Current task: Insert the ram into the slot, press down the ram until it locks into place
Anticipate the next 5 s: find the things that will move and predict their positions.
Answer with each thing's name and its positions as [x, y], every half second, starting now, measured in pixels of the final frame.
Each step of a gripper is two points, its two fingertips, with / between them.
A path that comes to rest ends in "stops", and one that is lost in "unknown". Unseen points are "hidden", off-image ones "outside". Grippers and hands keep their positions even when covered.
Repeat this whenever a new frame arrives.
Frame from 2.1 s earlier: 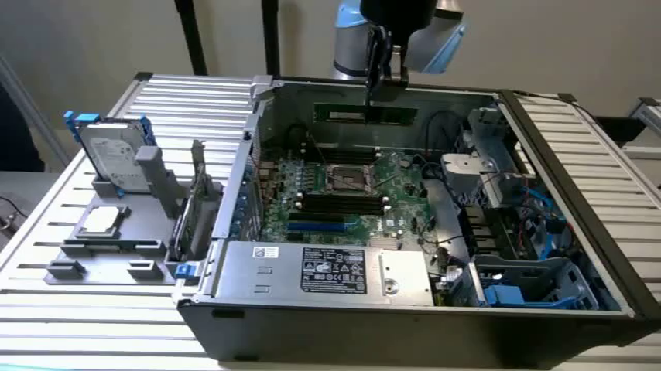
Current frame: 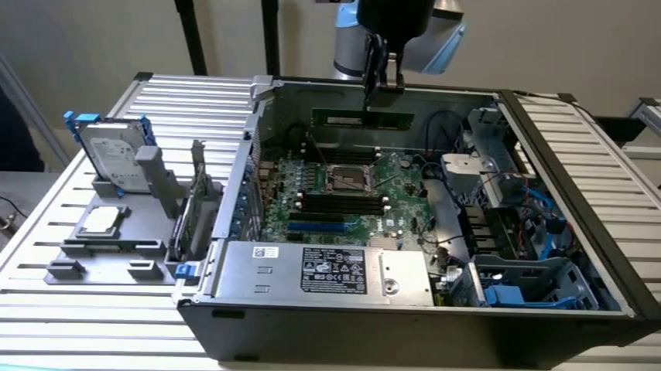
green RAM stick: [362, 120] [359, 125] [356, 130] [352, 135] [351, 140] [349, 145] [348, 150] [348, 155] [348, 160] [347, 164] [347, 169]
black robot gripper: [365, 114]/[366, 110] [361, 120]/[362, 115] [358, 125]/[359, 121] [354, 130]/[355, 126] [353, 135]/[354, 131] [352, 141]/[353, 136] [351, 146]/[352, 142] [351, 151]/[352, 147] [350, 156]/[351, 151] [350, 160]/[351, 156] [349, 165]/[350, 160]

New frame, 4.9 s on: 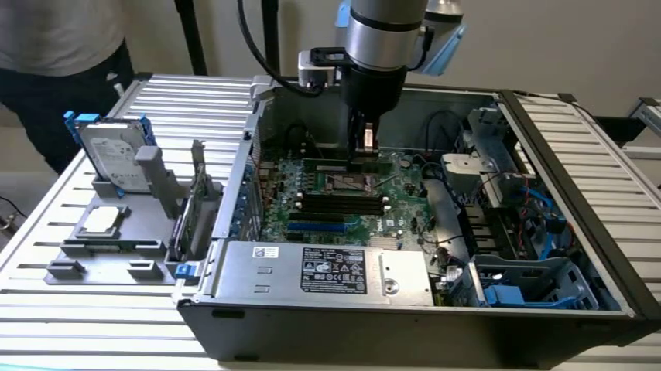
green RAM stick: [347, 168] [346, 171] [346, 175] [345, 181] [345, 186] [344, 191] stops
black robot gripper: [349, 164]/[350, 160] [349, 167]/[350, 163] [348, 171]/[349, 167] [347, 177]/[348, 173] [347, 182]/[348, 178] [346, 187]/[347, 182] [345, 190]/[346, 186] stops

